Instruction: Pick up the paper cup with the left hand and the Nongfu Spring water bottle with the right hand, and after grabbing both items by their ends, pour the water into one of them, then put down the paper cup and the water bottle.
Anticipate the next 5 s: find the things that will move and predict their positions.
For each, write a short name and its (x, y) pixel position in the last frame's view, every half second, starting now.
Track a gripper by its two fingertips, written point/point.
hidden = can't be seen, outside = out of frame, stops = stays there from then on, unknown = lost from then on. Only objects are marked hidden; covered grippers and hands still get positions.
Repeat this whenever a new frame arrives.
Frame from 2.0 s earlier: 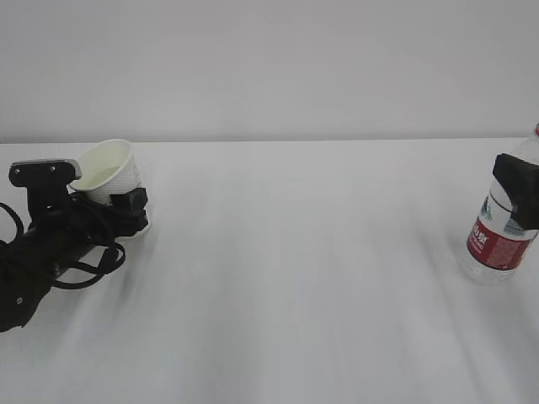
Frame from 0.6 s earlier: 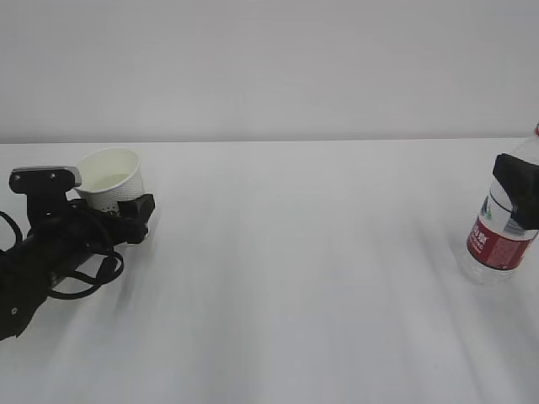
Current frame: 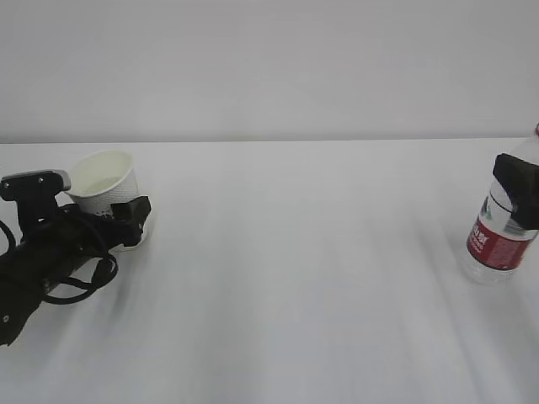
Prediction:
white paper cup with green logo: (110, 199) (110, 202) (105, 210) (105, 214) (108, 215) (112, 216) (111, 219) (110, 221) (106, 224) (101, 236) (98, 240)
robot's left gripper: (101, 209)/(143, 203) (104, 212)/(147, 208) (98, 222)/(143, 217) (97, 224)/(142, 220) (100, 225)/(144, 222) (111, 226)/(148, 225) (108, 227)/(152, 226) (106, 231)/(150, 229) (98, 235)/(143, 233) (97, 249)/(142, 250) (94, 257)/(137, 258)

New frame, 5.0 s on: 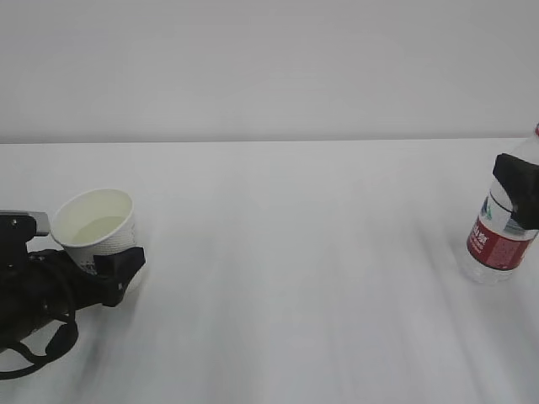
white paper cup with green logo: (98, 241) (103, 231) (118, 211) stops
robot's left gripper: (93, 257)/(137, 258) (96, 243)/(138, 246) (107, 217)/(151, 220) (108, 222)/(153, 226) (107, 232)/(152, 236) (99, 244)/(145, 249) (83, 271)/(129, 276) (91, 246)/(130, 251) (77, 192)/(117, 198) (52, 144)/(93, 150) (17, 122)/(59, 123)
robot's right gripper: (503, 166)/outside (504, 166)/outside (504, 165)/outside (504, 164)/outside (504, 164)/outside (504, 164)/outside (506, 153)/outside (516, 137)/outside outside outside outside

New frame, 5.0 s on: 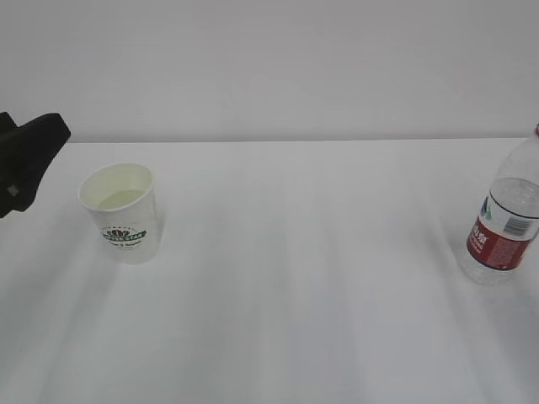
robot's left gripper: (17, 124)/(59, 124) (13, 148)/(57, 148) outside/(5, 120) outside outside outside stops

